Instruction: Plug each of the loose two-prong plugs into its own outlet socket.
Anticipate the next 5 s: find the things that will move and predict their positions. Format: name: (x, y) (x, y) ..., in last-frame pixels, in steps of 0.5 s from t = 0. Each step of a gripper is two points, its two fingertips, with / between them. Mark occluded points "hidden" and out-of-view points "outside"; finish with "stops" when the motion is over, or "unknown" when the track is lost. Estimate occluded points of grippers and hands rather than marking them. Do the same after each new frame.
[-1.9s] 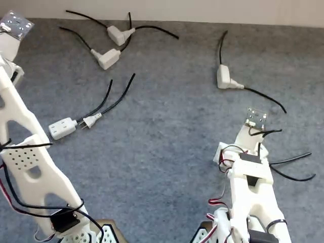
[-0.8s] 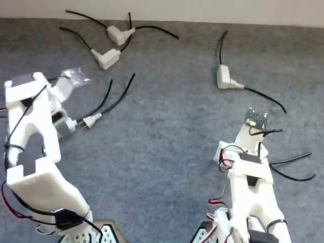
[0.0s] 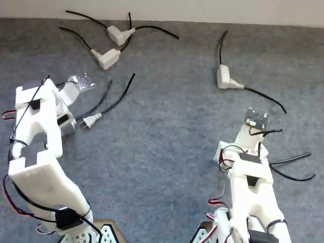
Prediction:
white outlet socket with black cord: (63, 128) (61, 117) (127, 119) (152, 139) stops
left gripper: (59, 121)/(66, 137) (57, 110)/(65, 125) (123, 112)/(132, 127) (149, 130)/(157, 142) (147, 114)/(157, 130) (106, 117)/(117, 133) (87, 118)/(98, 135) (81, 115)/(92, 130) (80, 114)/(90, 128) (83, 117)/(94, 131) (88, 117)/(99, 132)

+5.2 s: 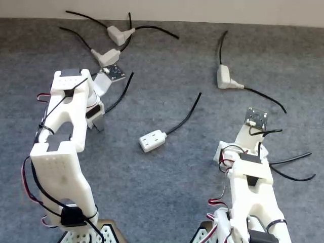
white two-prong plug with black cord: (93, 121) (94, 122) (94, 123) (94, 123) (94, 123) (94, 123) (94, 123) (96, 121) (117, 92) (149, 67) (170, 63)
left gripper: (90, 116)/(100, 132) (90, 117)/(99, 131) (88, 118)/(96, 132) (88, 118)/(97, 134) (88, 118)/(98, 134) (88, 118)/(98, 133) (89, 118)/(98, 132) (92, 117)/(98, 127) (113, 90)/(121, 95) (144, 66)/(154, 68) (165, 63)/(177, 62)

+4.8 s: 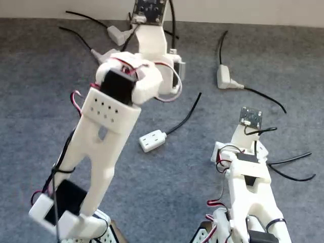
white two-prong plug with black cord: (172, 62) (166, 65) (161, 84) (154, 93) (152, 95) (150, 97) (162, 108) (159, 111) (181, 189) (194, 218) (197, 217)
left gripper: (168, 62)/(178, 62) (160, 64)/(176, 63) (156, 82)/(170, 80) (150, 91)/(158, 86) (149, 93)/(157, 89) (148, 96)/(155, 92) (158, 107)/(166, 103) (158, 105)/(167, 104) (171, 115)/(177, 118) (163, 111)/(167, 113) (144, 105)/(149, 106)
right gripper: (239, 169)/(228, 167) (238, 170)/(227, 168) (233, 163)/(221, 162) (218, 149)/(206, 151) (204, 139)/(192, 144) (190, 129)/(178, 138) (191, 123)/(180, 132) (193, 116)/(182, 126) (197, 108)/(187, 117) (212, 104)/(201, 112) (221, 123)/(212, 130)

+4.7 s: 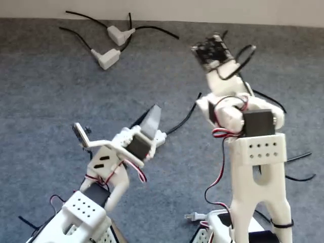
left gripper: (154, 105)/(158, 106) (138, 104)/(143, 105) (122, 103)/(127, 105) (109, 103)/(114, 104) (110, 103)/(115, 104) (110, 104)/(116, 106) (113, 106)/(117, 108) (121, 112)/(125, 114) (135, 136)/(138, 139) (152, 172)/(155, 178) (170, 208)/(171, 217)
right gripper: (221, 104)/(210, 111) (221, 135)/(213, 144) (220, 167)/(216, 176) (221, 193)/(219, 203) (223, 194)/(222, 204) (222, 190)/(221, 200) (219, 182)/(218, 193) (211, 167)/(203, 174) (222, 161)/(211, 164) (245, 160)/(234, 160) (268, 159)/(257, 155)

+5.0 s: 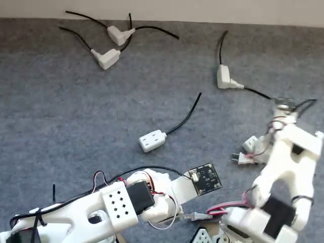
left gripper: (170, 208)/(171, 217) (182, 209)/(184, 220) (195, 210)/(196, 223) (198, 209)/(200, 222) (201, 209)/(203, 222) (203, 211)/(205, 224) (200, 210)/(202, 223) (197, 208)/(200, 221) (201, 210)/(202, 224) stops
right gripper: (268, 159)/(257, 155) (296, 161)/(286, 155) (323, 163)/(314, 154) outside outside outside outside outside outside outside outside

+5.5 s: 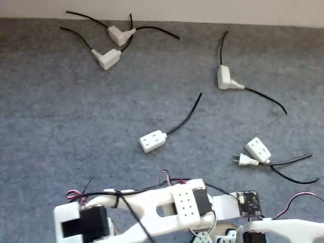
white two-prong plug with black cord: (202, 217) (204, 217) (204, 217) (204, 202) (198, 140) (191, 88) (180, 80) (174, 77) (169, 81) (178, 88) (186, 95)
left gripper: (200, 212)/(201, 225) (204, 212)/(205, 223) (204, 212)/(205, 222) (202, 198)/(205, 207) (195, 138)/(201, 142) (187, 89)/(195, 87) (177, 83)/(184, 77) (172, 79)/(180, 74) (166, 83)/(173, 76) (176, 90)/(181, 84) (185, 97)/(190, 91)
right gripper: outside outside outside outside outside outside outside (297, 145)/(287, 139) (250, 109)/(238, 107) (238, 108)/(226, 108) (226, 108)/(213, 110)

